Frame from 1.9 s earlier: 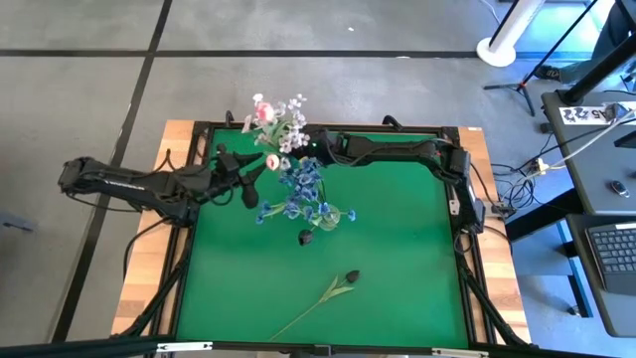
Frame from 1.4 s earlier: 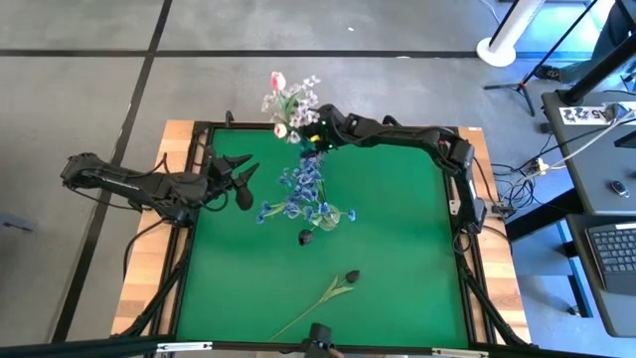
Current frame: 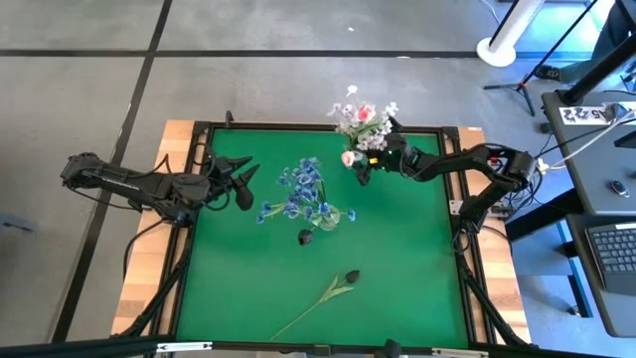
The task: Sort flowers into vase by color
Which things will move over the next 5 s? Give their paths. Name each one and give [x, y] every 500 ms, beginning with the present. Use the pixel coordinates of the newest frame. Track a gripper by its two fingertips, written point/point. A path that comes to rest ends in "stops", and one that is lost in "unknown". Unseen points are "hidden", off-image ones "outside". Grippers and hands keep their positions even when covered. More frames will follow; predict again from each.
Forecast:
robot's left gripper: [254, 158]/[259, 165] [255, 159]/[260, 166] [257, 159]/[263, 165] [258, 159]/[264, 166] [259, 159]/[264, 166] [259, 159]/[264, 166] [260, 162]/[266, 169] [275, 210]/[277, 218] [287, 258]/[288, 267] [284, 297]/[285, 308] [303, 300]/[304, 310]
robot's right gripper: [347, 161]/[354, 148] [349, 163]/[357, 150] [353, 164]/[361, 150] [355, 159]/[364, 145] [362, 153]/[372, 139] [372, 143]/[384, 129] [396, 141]/[410, 128] [397, 162]/[406, 148] [397, 171]/[399, 157] [396, 181]/[399, 167] [392, 187]/[396, 172]

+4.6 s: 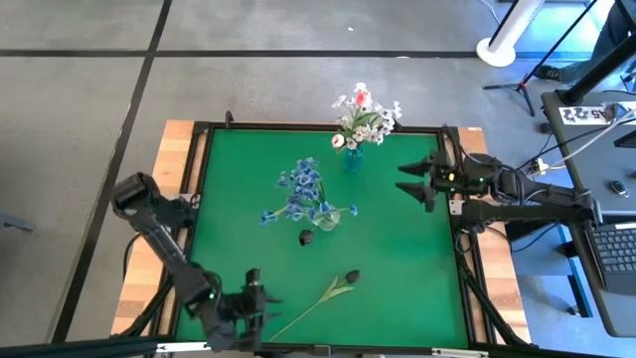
black tulip with green stem: [320, 301] [320, 301] [320, 294] [320, 287] [317, 285] [316, 284] [316, 284] [315, 287] [309, 297] [303, 308] [332, 288]
robot's left gripper: [283, 301]/[283, 312] [307, 301]/[307, 311] [316, 304]/[317, 314] [312, 291]/[313, 292] [301, 287]/[301, 287] [308, 295]/[309, 298] [315, 279]/[316, 287] [315, 277]/[316, 285] [308, 276]/[308, 277] [288, 296]/[288, 296] [326, 288]/[326, 288]
robot's right gripper: [396, 184]/[398, 169] [390, 188]/[395, 173] [383, 192]/[388, 177] [382, 192]/[388, 177] [382, 197]/[382, 181] [382, 197]/[382, 181] [382, 199]/[382, 183] [381, 200]/[381, 183] [381, 200]/[380, 184] [401, 220]/[388, 198] [377, 264]/[370, 236]

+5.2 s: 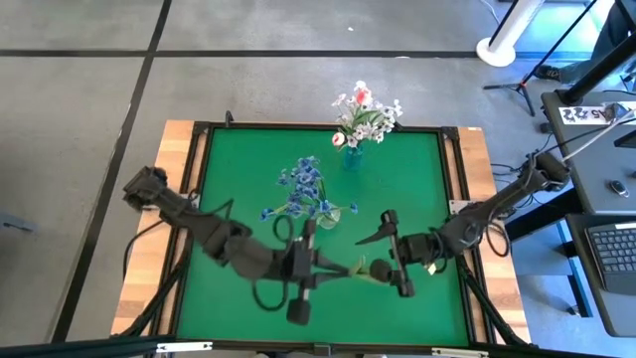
black tulip with green stem: [353, 271] [360, 272] [370, 258] [367, 258] [356, 246] [359, 225] [362, 207] [366, 202] [358, 202] [351, 205] [343, 210]
robot's left gripper: [346, 276]/[346, 276] [353, 271]/[353, 271] [358, 259]/[358, 259] [355, 258]/[355, 258] [342, 254]/[342, 259] [287, 263]/[290, 274] [273, 267]/[274, 268] [289, 272]/[289, 272] [298, 269]/[298, 269] stops
robot's right gripper: [364, 271]/[358, 243] [352, 275]/[346, 247] [345, 268]/[343, 259] [342, 263]/[341, 262] [342, 246]/[342, 245] [355, 223]/[355, 223] [356, 210]/[356, 210] [355, 204]/[355, 203] [345, 203]/[345, 203] [339, 202]/[339, 202] [339, 211]/[341, 201]

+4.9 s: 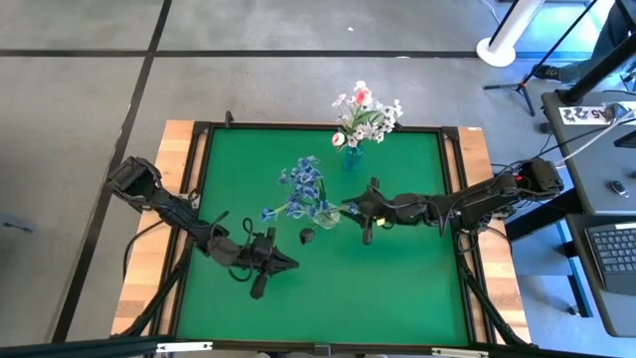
robot's left gripper: [298, 266]/[298, 267] [298, 268]/[298, 268] [296, 268]/[296, 268] [267, 219]/[267, 219] [258, 208]/[258, 208] [260, 201]/[260, 201] [258, 204]/[258, 204] [258, 197]/[258, 197] stops
robot's right gripper: [339, 211]/[341, 203] [344, 219]/[347, 200] [374, 212]/[380, 192] [391, 213]/[395, 199] [395, 203]/[395, 202] [398, 187]/[398, 186] [402, 197]/[402, 197] [404, 184]/[404, 184] stops

